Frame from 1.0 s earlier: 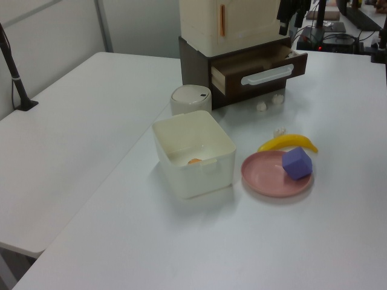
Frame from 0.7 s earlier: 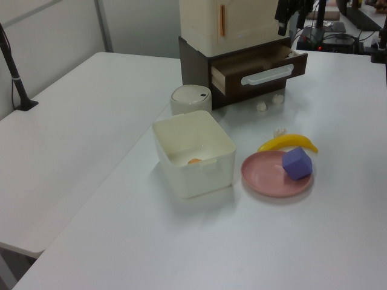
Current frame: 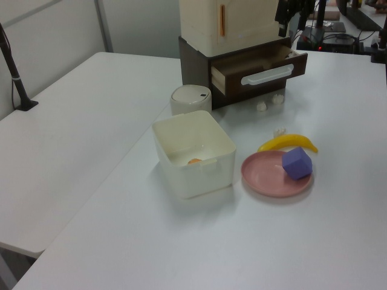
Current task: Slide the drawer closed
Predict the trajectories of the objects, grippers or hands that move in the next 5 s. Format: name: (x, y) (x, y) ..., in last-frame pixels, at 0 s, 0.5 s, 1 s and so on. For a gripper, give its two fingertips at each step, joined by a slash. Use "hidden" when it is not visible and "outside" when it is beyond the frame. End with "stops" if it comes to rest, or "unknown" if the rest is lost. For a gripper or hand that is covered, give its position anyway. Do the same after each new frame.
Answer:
brown drawer with white handle: (256, 66) (256, 66) (256, 66) (256, 66) (256, 66) (256, 66) (255, 65) (245, 57) (242, 54) stops
gripper: (300, 29)/(282, 35) (300, 29)/(282, 35) (299, 32)/(281, 37) (314, 38)/(296, 43) (311, 57)/(307, 58) (282, 79)/(282, 79) (274, 84)/(274, 84) (265, 74)/(265, 74) (264, 69)/(264, 69) (267, 67)/(267, 67) (287, 48)/(287, 48)

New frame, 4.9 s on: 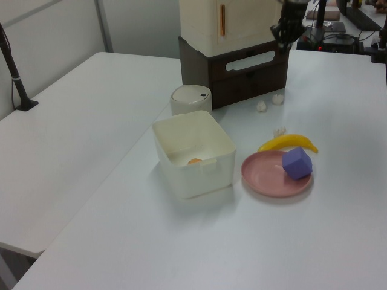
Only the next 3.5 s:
gripper: (282, 52)/(282, 52) (303, 41)/(302, 42) (298, 37)/(281, 41) (297, 31)/(286, 39) (296, 32)/(284, 42) (295, 32)/(285, 42) (295, 24)/(286, 34) (296, 23)/(287, 32)

